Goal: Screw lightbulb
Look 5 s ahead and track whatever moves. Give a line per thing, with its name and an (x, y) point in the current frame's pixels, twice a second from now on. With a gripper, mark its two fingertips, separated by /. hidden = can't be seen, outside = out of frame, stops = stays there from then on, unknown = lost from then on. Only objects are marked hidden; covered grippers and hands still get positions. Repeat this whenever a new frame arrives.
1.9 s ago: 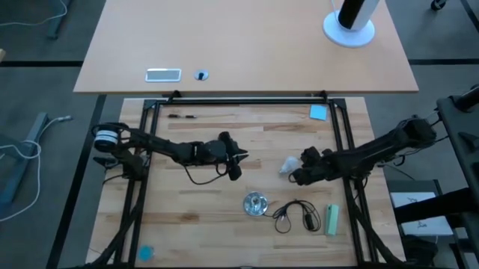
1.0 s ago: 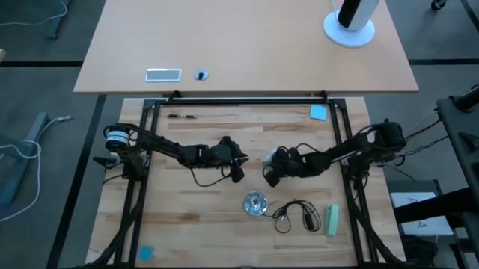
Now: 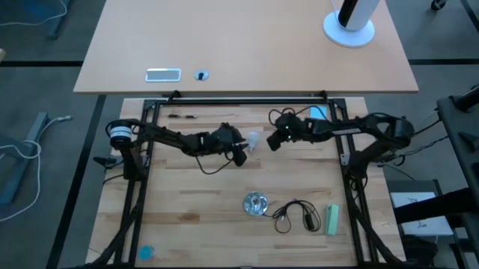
white light bulb: (252, 140) (243, 140) (242, 140) (247, 144) (252, 148) (256, 150) (263, 151) (262, 171) (260, 179) (260, 182) (259, 178)
robot's left gripper: (246, 140)/(248, 144) (238, 145)/(240, 149) (234, 155)/(236, 158) (239, 146)/(242, 152) (245, 152)/(248, 159) (246, 153)/(247, 157) (258, 152)/(259, 157) (262, 168)/(262, 174) (260, 177)/(259, 183) stops
robot's right gripper: (273, 134)/(273, 134) (253, 146)/(253, 146) (251, 150)/(251, 150) (257, 139)/(257, 139) (258, 140)/(258, 140) (265, 138)/(265, 138) (276, 147)/(276, 147) (278, 170)/(278, 170) (265, 183)/(265, 176) (254, 190)/(256, 173) (253, 182)/(254, 172)

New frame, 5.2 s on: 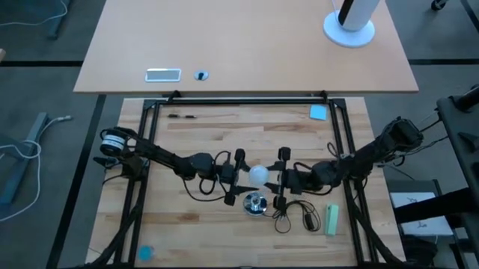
white light bulb: (259, 176) (271, 176) (274, 188) (269, 193) (263, 193) (257, 194) (255, 196) stops
robot's left gripper: (262, 175)/(260, 188) (261, 184)/(259, 194) (256, 197)/(256, 197) (254, 194)/(254, 194) (236, 185)/(236, 185) (240, 192)/(240, 192) (244, 192)/(244, 192) (243, 193)/(243, 193) (247, 197)/(247, 197) stops
robot's right gripper: (255, 178)/(256, 170) (269, 178)/(269, 170) (273, 194)/(273, 187) (264, 206)/(263, 200) (255, 201)/(255, 195) (253, 199)/(254, 193) (253, 201)/(254, 195) (253, 203)/(254, 195) stops

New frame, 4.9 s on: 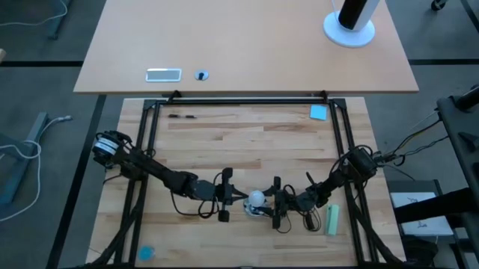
robot's left gripper: (248, 196)/(248, 196) (248, 196)/(248, 196) (248, 196)/(248, 196) (248, 195)/(248, 195) (246, 197)/(246, 197) (244, 197)/(244, 197) (244, 197)/(244, 197) (243, 198)/(243, 198) (245, 208)/(245, 208) (245, 205)/(245, 205) (245, 203)/(245, 203)
robot's right gripper: (253, 206)/(254, 195) (254, 207)/(255, 196) (257, 206)/(258, 195) (258, 207)/(259, 195) (262, 204)/(263, 193) (267, 202)/(268, 192) (268, 202)/(269, 192) (270, 202)/(271, 192) (268, 206)/(269, 197) (267, 198)/(267, 198) (270, 197)/(270, 197)

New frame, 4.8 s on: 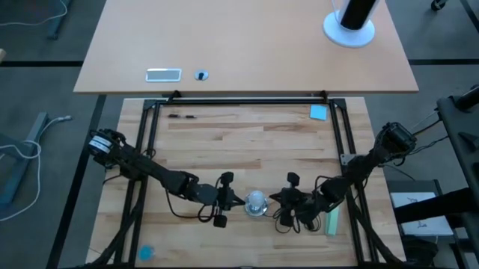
robot's left gripper: (245, 203)/(245, 203) (245, 202)/(245, 202) (248, 200)/(248, 200) (250, 198)/(250, 198) (245, 194)/(245, 194) (249, 201)/(249, 201) (250, 196)/(250, 196) (247, 198)/(247, 198) (251, 196)/(251, 196) (250, 193)/(250, 193) (249, 197)/(249, 197)

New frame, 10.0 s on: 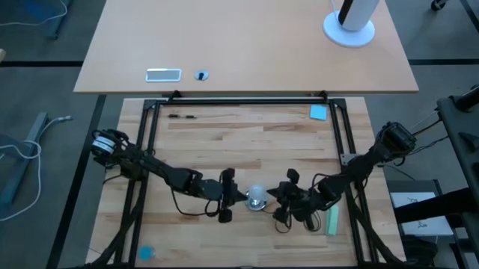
robot's left gripper: (247, 198)/(247, 198) (251, 194)/(251, 194) (249, 191)/(249, 191) (252, 192)/(252, 192) (249, 190)/(249, 190) (252, 196)/(252, 196) (252, 188)/(252, 188) (249, 198)/(249, 198) (252, 192)/(252, 192) (251, 191)/(251, 191) (251, 196)/(251, 196)

